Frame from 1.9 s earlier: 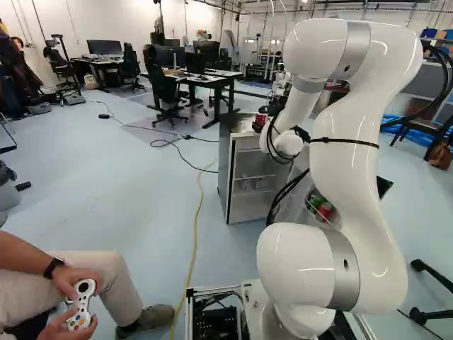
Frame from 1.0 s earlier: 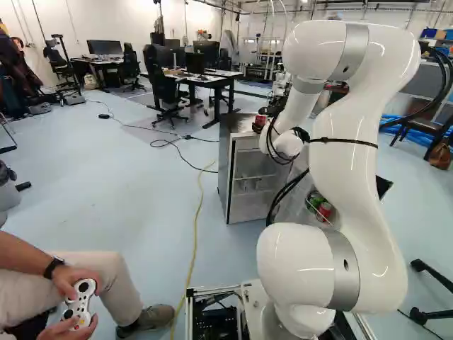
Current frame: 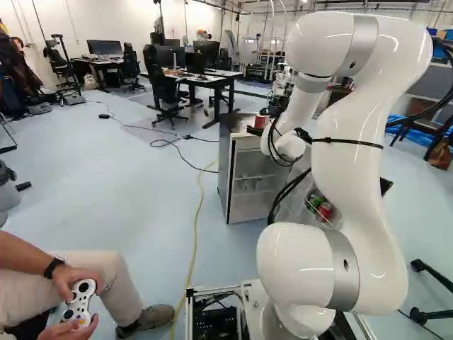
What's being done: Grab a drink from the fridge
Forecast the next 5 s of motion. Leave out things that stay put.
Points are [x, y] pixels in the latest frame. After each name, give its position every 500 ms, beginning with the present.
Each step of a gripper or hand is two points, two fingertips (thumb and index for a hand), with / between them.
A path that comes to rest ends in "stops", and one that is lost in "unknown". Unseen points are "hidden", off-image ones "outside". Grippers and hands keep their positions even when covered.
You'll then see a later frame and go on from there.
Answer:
hand (lower in image) on the left: [80, 322]/[96, 314] [79, 320]/[96, 315] [76, 312]/[96, 316] stops
robot's right gripper: [249, 125]/[271, 125] [250, 128]/[272, 128] [251, 125]/[275, 126] [254, 124]/[279, 124] [257, 128]/[284, 128] [262, 130]/[290, 131] [271, 124]/[299, 125] [284, 120]/[313, 122] [297, 119]/[328, 123] [311, 120]/[343, 125] [324, 122]/[358, 129]

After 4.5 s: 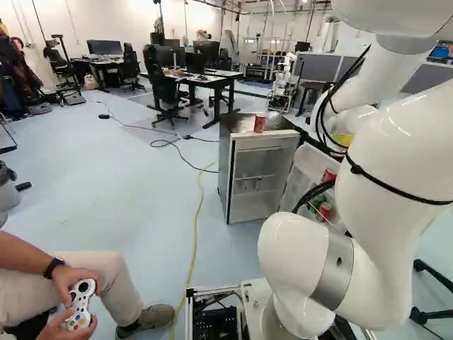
black mini fridge door: [328, 197] [328, 197] [328, 197] [328, 197] [328, 197] [328, 197] [327, 197] [323, 199] [319, 200] stops
robot's right gripper: [311, 120]/[343, 125] [324, 122]/[358, 129] [335, 129]/[369, 137] [343, 138]/[378, 149] [346, 146]/[381, 159] [342, 150]/[374, 163] [334, 151]/[363, 166] [333, 149]/[359, 166] [338, 148]/[364, 165] [335, 153]/[361, 170] [335, 155]/[360, 173]

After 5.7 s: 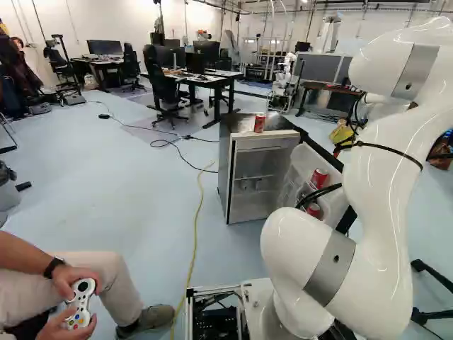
black mini fridge door: [318, 200] [318, 200] [312, 201] [305, 202] [297, 203] [288, 202] [281, 201] [276, 199] [274, 197] [272, 196] [271, 194]
robot's right gripper: [335, 158]/[360, 176] [333, 160]/[360, 179] [331, 163]/[358, 182] [327, 165]/[355, 185] [323, 168]/[350, 188] [317, 170]/[345, 190] [310, 172]/[339, 192] [302, 173]/[331, 192] [293, 173]/[322, 191] [284, 172]/[314, 188] [275, 170]/[304, 185]

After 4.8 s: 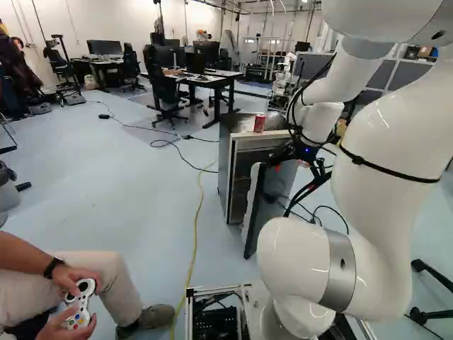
black mini fridge door: [271, 195] [270, 192] [269, 190] [267, 187] [267, 185] [266, 183] stops
hand (upper in image, with wristwatch) on the right: [78, 294]/[98, 292] [78, 294]/[98, 292] [79, 294]/[98, 292] [79, 293]/[98, 292] [78, 294]/[97, 292] [78, 294]/[97, 292] [77, 296]/[97, 292] [74, 299]/[97, 292] [68, 301]/[96, 292] stops
robot's right gripper: [278, 171]/[308, 186] [269, 168]/[298, 181] [261, 164]/[289, 175] [254, 159]/[282, 169] [248, 155]/[275, 164] [245, 151]/[271, 159] [243, 147]/[268, 155] [241, 145]/[266, 152] [242, 144]/[266, 152] [243, 146]/[268, 154] [245, 144]/[272, 151]

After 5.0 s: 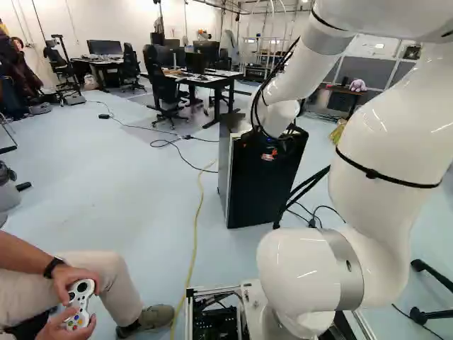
robot's right gripper: [245, 144]/[272, 151] [248, 137]/[275, 144] [251, 130]/[279, 135] [247, 126]/[275, 130] [243, 123]/[270, 125] [244, 128]/[271, 130] [246, 132]/[272, 134] [246, 130]/[273, 132] [247, 129]/[273, 131] stops

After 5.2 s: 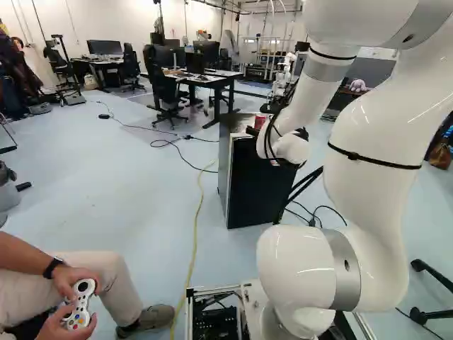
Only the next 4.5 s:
hand (lower in image) on the left: [73, 307]/[94, 314] [74, 306]/[94, 314] [74, 307]/[94, 314] [74, 307]/[94, 314] [74, 307]/[94, 314] [74, 307]/[94, 314] [75, 310]/[94, 314] [75, 314]/[94, 314] [73, 319]/[94, 314] [73, 320]/[94, 314]
robot's right gripper: [249, 126]/[274, 128] [251, 125]/[276, 128] [251, 126]/[275, 129] [250, 126]/[274, 128] [249, 124]/[273, 126] [248, 123]/[272, 125] [247, 122]/[270, 124] stops

